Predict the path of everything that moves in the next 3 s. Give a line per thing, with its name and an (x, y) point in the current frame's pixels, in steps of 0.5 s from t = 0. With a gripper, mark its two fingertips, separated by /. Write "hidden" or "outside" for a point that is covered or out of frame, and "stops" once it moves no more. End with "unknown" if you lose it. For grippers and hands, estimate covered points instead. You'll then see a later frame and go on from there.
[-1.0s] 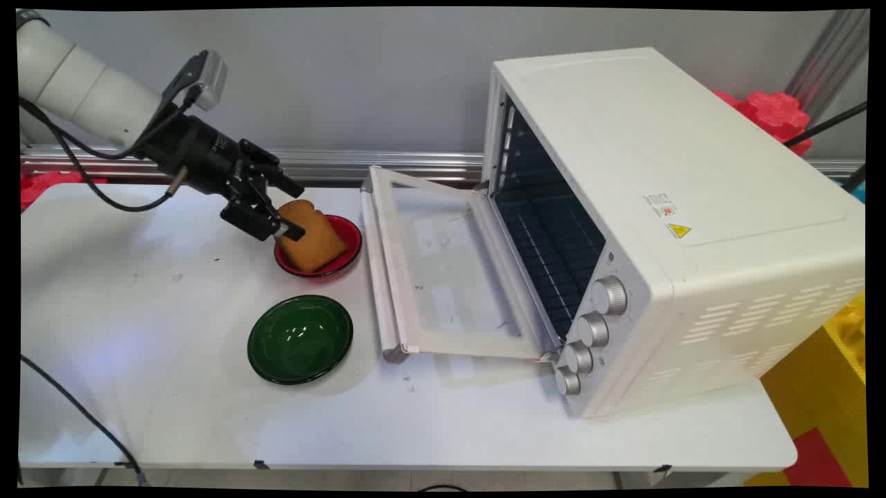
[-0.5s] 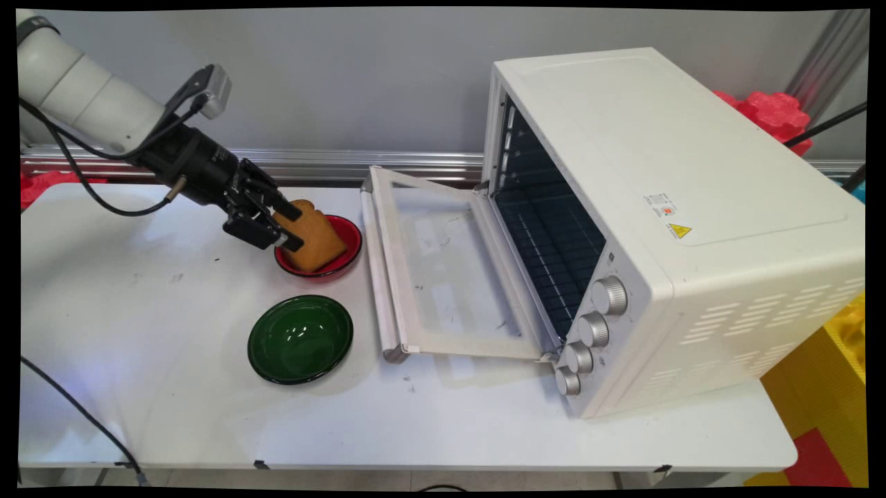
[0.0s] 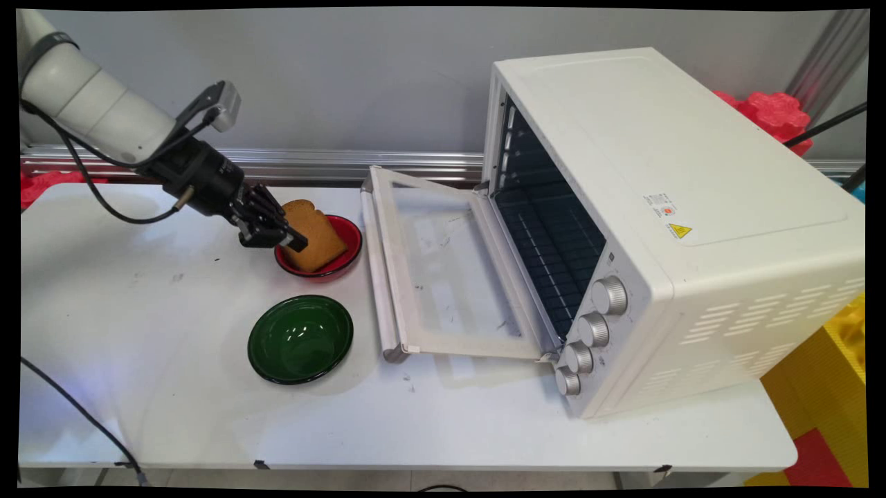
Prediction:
white oven door with glass window: (447, 267) (447, 267) (447, 267) (448, 265) (457, 256) (472, 241) (482, 232)
black robot gripper: (303, 248)/(305, 242) (328, 267)/(331, 262) (353, 279)/(356, 273) (373, 278)/(376, 273) (393, 257)/(396, 252) (417, 226)/(418, 221) (431, 208)/(432, 202)

